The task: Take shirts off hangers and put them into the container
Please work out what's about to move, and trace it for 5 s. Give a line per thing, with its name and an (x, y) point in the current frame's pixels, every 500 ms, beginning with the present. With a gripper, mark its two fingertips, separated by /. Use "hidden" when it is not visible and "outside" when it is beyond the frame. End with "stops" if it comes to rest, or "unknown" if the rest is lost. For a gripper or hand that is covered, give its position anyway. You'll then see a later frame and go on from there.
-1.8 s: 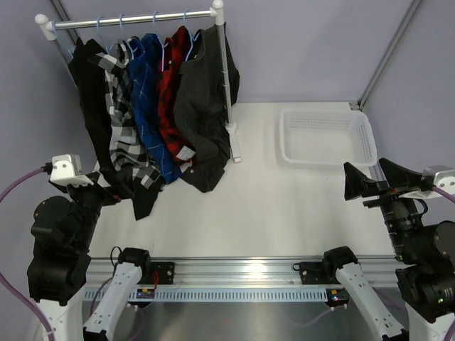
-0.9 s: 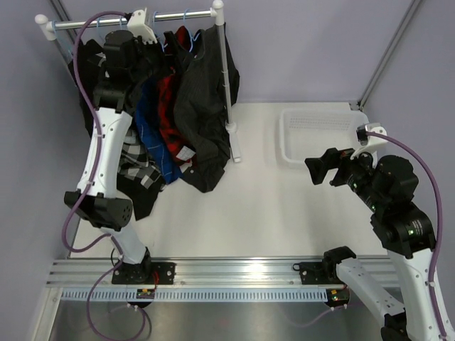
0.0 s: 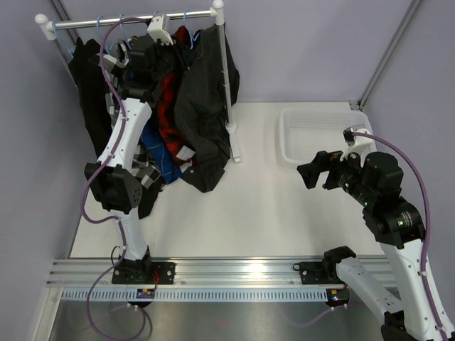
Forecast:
dark pinstriped shirt: (205, 110) (204, 103) (192, 124) (180, 145) (177, 162) (188, 172) (201, 179) (211, 182) (214, 184) (216, 185) (218, 187)
light blue hanger: (193, 53) (189, 44) (171, 76) (152, 108) (153, 130) (186, 135) (218, 142) (238, 145) (244, 144) (248, 144) (255, 145)
red and black plaid shirt: (176, 99) (176, 99) (180, 101) (184, 102) (186, 104) (187, 106) stops
robot's left gripper: (192, 53)/(196, 53) (188, 41)/(189, 40) (175, 53)/(175, 53) (160, 106)/(161, 107) (124, 136)/(125, 137) (162, 125)/(163, 126) (219, 139)/(219, 140) (233, 141)/(234, 142) (240, 137)/(241, 138) (241, 138)/(242, 139) (224, 125)/(235, 136)
robot's right gripper: (298, 166)/(323, 161) (298, 168)/(323, 163) (298, 169)/(323, 164) (297, 170)/(321, 164) (297, 168)/(321, 160) (295, 151)/(320, 143) (263, 132)/(284, 125) (243, 124)/(261, 113) (232, 123)/(246, 114) (238, 121)/(238, 121) (248, 123)/(248, 123)

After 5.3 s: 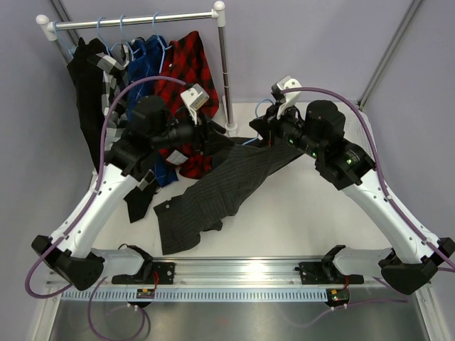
dark pinstriped shirt: (220, 188) (220, 188) (220, 188) (222, 186) (230, 175) (237, 169) (243, 168) (249, 166) (256, 167) (265, 167) (275, 169)
light blue hanger: (259, 143) (259, 143) (259, 143) (260, 142) (273, 134) (279, 130) (277, 132) (274, 135) (279, 133) (284, 132) (288, 129)
robot's left gripper: (226, 131)/(234, 141) (235, 139)/(240, 150) (240, 143)/(243, 148) (241, 143)/(241, 143) (226, 143)/(226, 143) (206, 136)/(206, 136) (208, 143)/(208, 143) (196, 134)/(196, 134) (214, 140)/(214, 140) (217, 138)/(217, 138) (229, 145)/(230, 146)
robot's right gripper: (252, 121)/(252, 121) (252, 122)/(252, 122) (251, 122)/(251, 122) (252, 120)/(252, 120) (272, 106)/(272, 106) (279, 102)/(279, 102) (282, 102)/(282, 102) (277, 107)/(277, 107) (280, 99)/(280, 99) (282, 96)/(282, 96) (276, 91)/(276, 91)

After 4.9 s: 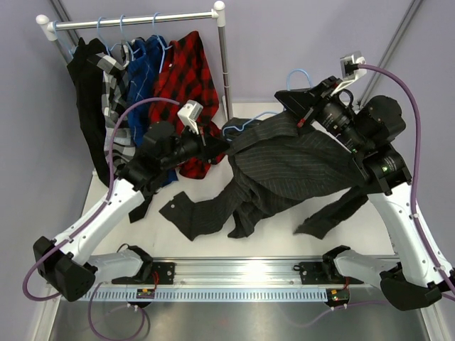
dark pinstriped shirt: (276, 169) (272, 166) (272, 167) (273, 168) (277, 170) (279, 175) (279, 179) (273, 179) (270, 179) (262, 182) (256, 185)
light blue hanger: (289, 130) (287, 126) (285, 129) (283, 129) (280, 122) (274, 124) (264, 128) (254, 130) (251, 130) (244, 133) (236, 136)
robot's left gripper: (229, 145)/(229, 145) (195, 130)/(209, 134) (192, 113)/(208, 113) (211, 112)/(216, 111) (209, 125)/(216, 123) (208, 134)/(218, 132) (183, 103)/(201, 127) (220, 122)/(225, 144) (229, 140)/(229, 140) (219, 144)/(219, 144) (215, 146)/(215, 146)
robot's right gripper: (278, 91)/(278, 91) (279, 86)/(279, 86) (278, 93)/(278, 93) (273, 91)/(273, 91) (270, 87)/(270, 87) (272, 73)/(272, 73) (250, 97)/(250, 97) (240, 102)/(240, 102) (239, 102)/(239, 101) (241, 126)/(254, 111) (241, 143)/(255, 135)

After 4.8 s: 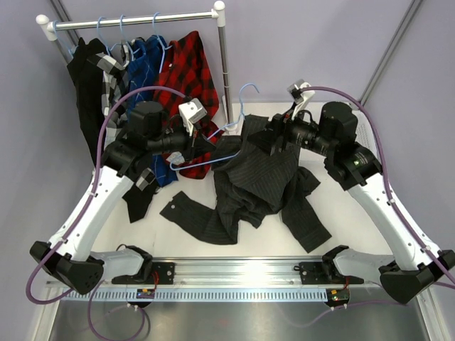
dark pinstriped shirt: (256, 185) (256, 185) (259, 186) (256, 192) (258, 192) (259, 194) (259, 196) (259, 197) (257, 199) (255, 202) (251, 201)
light blue hanger: (237, 135) (234, 137) (216, 148) (205, 136) (172, 137) (166, 124) (180, 70) (189, 55) (189, 59) (188, 63) (188, 63)
robot's left gripper: (216, 147)/(216, 147) (212, 150)/(212, 151) (191, 164)/(191, 165) (166, 141)/(166, 141) (155, 160)/(155, 160) (153, 151)/(153, 151) (170, 71)/(170, 71) (182, 71)/(182, 71) (164, 80)/(186, 84) (143, 86)/(167, 90) (151, 106)/(172, 110)
robot's right gripper: (248, 137)/(263, 127) (245, 134)/(245, 134) (280, 133)/(280, 133) (277, 168)/(277, 168) (293, 155)/(293, 155) (300, 152)/(300, 152) (286, 165)/(286, 165) (285, 165)/(285, 165) (283, 178)/(283, 178) (259, 195)/(281, 192) (247, 201)/(269, 201)

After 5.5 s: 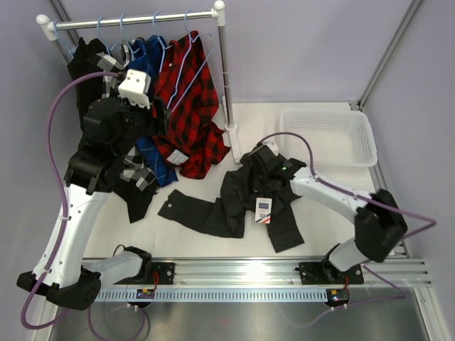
dark pinstriped shirt: (245, 199) (287, 90) (343, 49) (345, 76) (331, 116) (323, 135) stops
robot's left gripper: (149, 105)/(170, 110) (151, 106)/(172, 111) (155, 107)/(175, 112) (159, 114)/(178, 119) (157, 119)/(176, 124) (156, 121)/(176, 126) (155, 122)/(176, 127) (143, 104)/(173, 108) (145, 67)/(175, 68) (150, 61)/(166, 61) (158, 67)/(166, 67)
robot's right gripper: (257, 187)/(258, 187) (297, 78)/(298, 78) (373, 13)/(374, 13) (351, 67)/(352, 68) (330, 121)/(330, 121) (322, 131)/(322, 131) (314, 131)/(329, 141) (332, 104)/(354, 118) (326, 128)/(349, 136) (322, 140)/(344, 147) (321, 143)/(343, 150)

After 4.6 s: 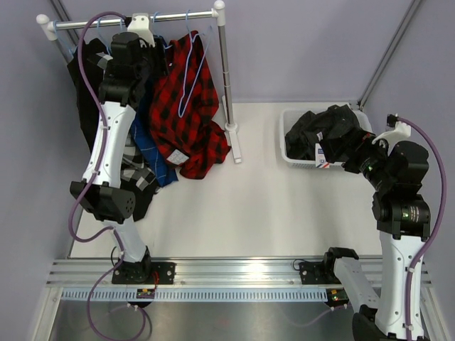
red and black plaid shirt: (187, 109) (187, 110) (184, 114) (178, 122) (181, 147) (185, 165) (194, 170) (201, 165) (202, 167) (207, 169) (209, 169)
light blue hanger: (164, 58) (162, 57) (157, 60) (147, 69) (150, 116) (156, 153) (189, 165) (209, 150) (212, 141) (214, 132) (221, 133)
robot's left gripper: (151, 61)/(165, 60) (161, 67)/(165, 67) (157, 60)/(158, 60) (146, 79)/(147, 79) (145, 140)/(146, 140) (156, 169)/(157, 169) (187, 178)/(187, 178) (212, 160)/(212, 161) (214, 147)/(215, 148) (217, 138)/(217, 139) (220, 139)/(221, 139)
robot's right gripper: (322, 141)/(344, 148) (321, 144)/(343, 150) (319, 144)/(341, 151) (317, 145)/(339, 152) (306, 146)/(327, 152) (302, 143)/(323, 147) (287, 141)/(309, 139) (237, 140)/(261, 133) (223, 125)/(247, 119) (231, 117)/(251, 111) (232, 126)/(245, 122)

